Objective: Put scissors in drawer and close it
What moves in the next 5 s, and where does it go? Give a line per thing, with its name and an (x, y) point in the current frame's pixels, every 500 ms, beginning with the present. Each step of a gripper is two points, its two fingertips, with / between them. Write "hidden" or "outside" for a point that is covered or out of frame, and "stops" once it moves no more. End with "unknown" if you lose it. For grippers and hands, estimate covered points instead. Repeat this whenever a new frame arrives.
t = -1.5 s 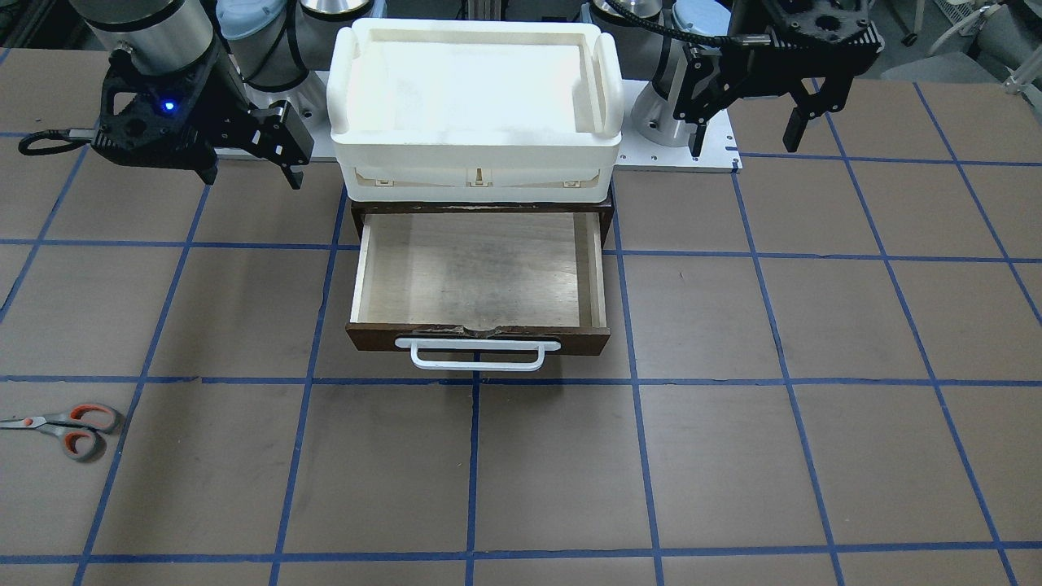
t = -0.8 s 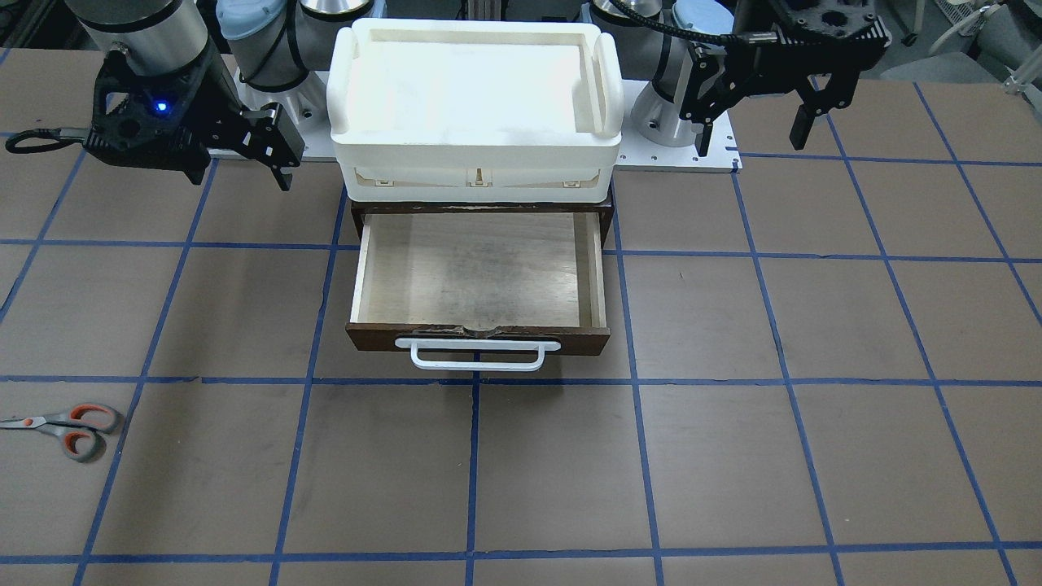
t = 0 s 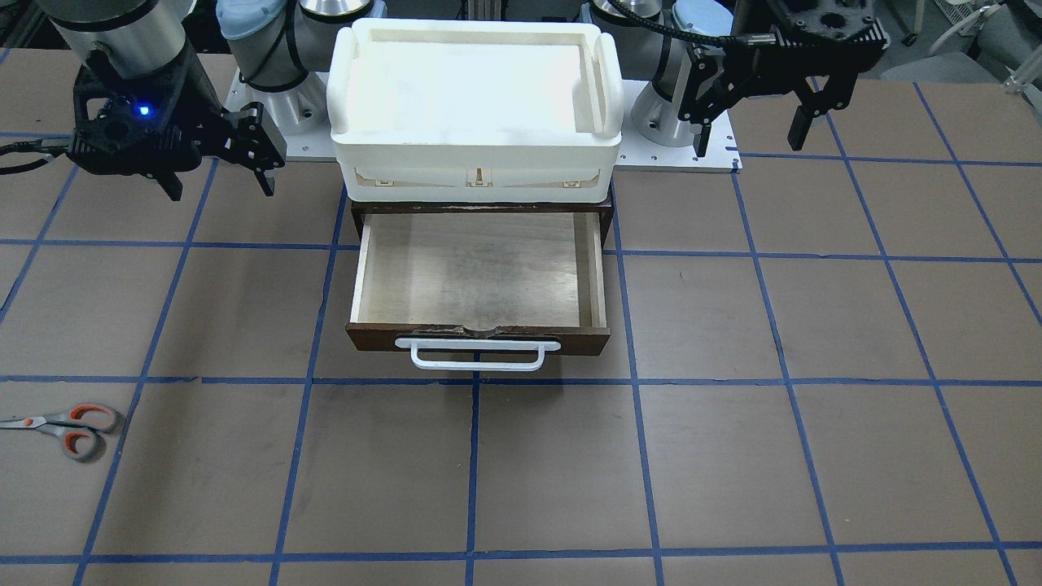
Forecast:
scissors with orange and grey handles: (52, 430) (52, 430) (52, 430) (52, 430) (52, 430) (52, 430) (52, 430) (52, 430) (52, 430) (54, 414) (57, 391)
robot's right gripper: (267, 190)/(182, 195) (236, 193)/(149, 204) (123, 229)/(34, 265) (32, 282)/outside (7, 336)/outside (39, 371)/(7, 434) (55, 386)/(27, 447) (63, 391)/(37, 451) (57, 401)/(41, 440) (40, 405)/(31, 427) (19, 397)/(8, 420)

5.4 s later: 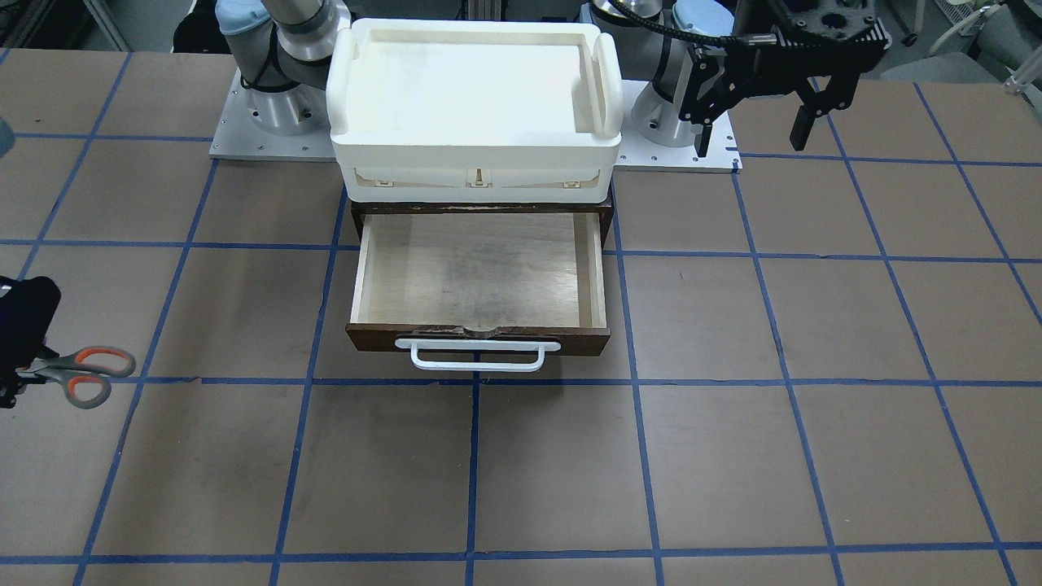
scissors with orange and grey handles: (59, 373) (161, 343) (263, 315) (351, 294) (439, 274) (480, 267) (484, 271) (489, 274) (492, 284) (495, 293) (495, 293)
robot's right gripper: (47, 363)/(37, 386) (143, 322)/(135, 346) (291, 292)/(285, 315) (408, 258)/(405, 279) (462, 252)/(461, 272) (476, 261)/(475, 281) (484, 264)/(483, 283) (487, 263)/(486, 284) (490, 254)/(484, 295) (490, 257)/(455, 311) (480, 274)/(411, 304)

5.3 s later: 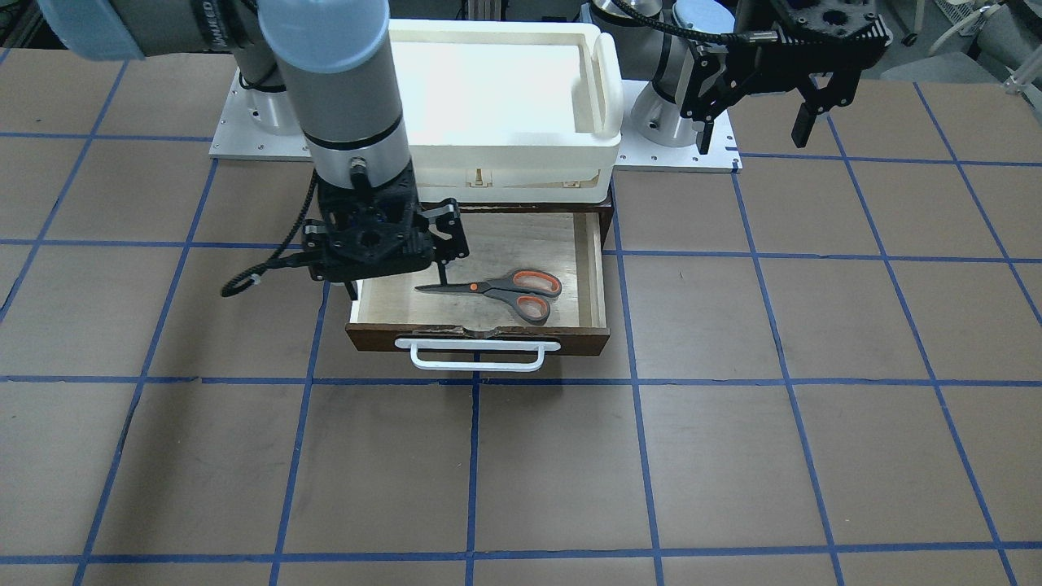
scissors with orange and grey handles: (495, 293) (495, 293) (495, 293) (495, 293) (495, 293) (495, 293) (495, 291) (495, 288) (495, 280) (495, 253) (495, 234)
wooden drawer with white handle: (479, 283) (479, 283) (479, 283) (479, 283) (479, 283) (479, 283) (479, 281) (479, 279) (479, 272) (481, 254) (482, 238)
robot's left gripper: (796, 141)/(706, 149) (795, 141)/(705, 149) (789, 152)/(701, 161) (749, 227)/(664, 237) (650, 311)/(569, 320) (572, 374)/(497, 380) (535, 399)/(464, 402) (535, 381)/(468, 383) (534, 357)/(467, 358) (534, 323)/(468, 325) (546, 284)/(484, 287)
robot's right gripper: (444, 279)/(365, 293) (350, 274)/(265, 272) (333, 243)/(249, 239) (332, 235)/(247, 230) (329, 231)/(244, 226) (329, 230)/(244, 225) (312, 231)/(226, 224) (293, 230)/(208, 221) (295, 223)/(210, 215) (296, 216)/(210, 208) (296, 209)/(211, 200)

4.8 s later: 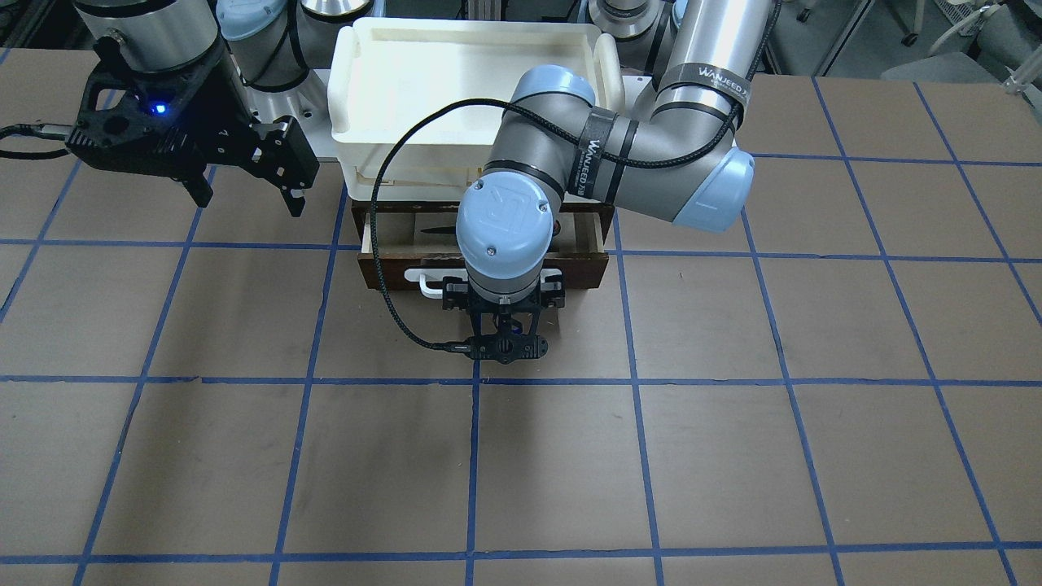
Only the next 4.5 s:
robot's left gripper: (540, 296)/(477, 298) (554, 266)/(493, 270) (545, 252)/(485, 257) (543, 260)/(483, 264) (549, 294)/(482, 297) (610, 213)/(531, 212) (723, 155)/(639, 154) (755, 180)/(671, 180) stops

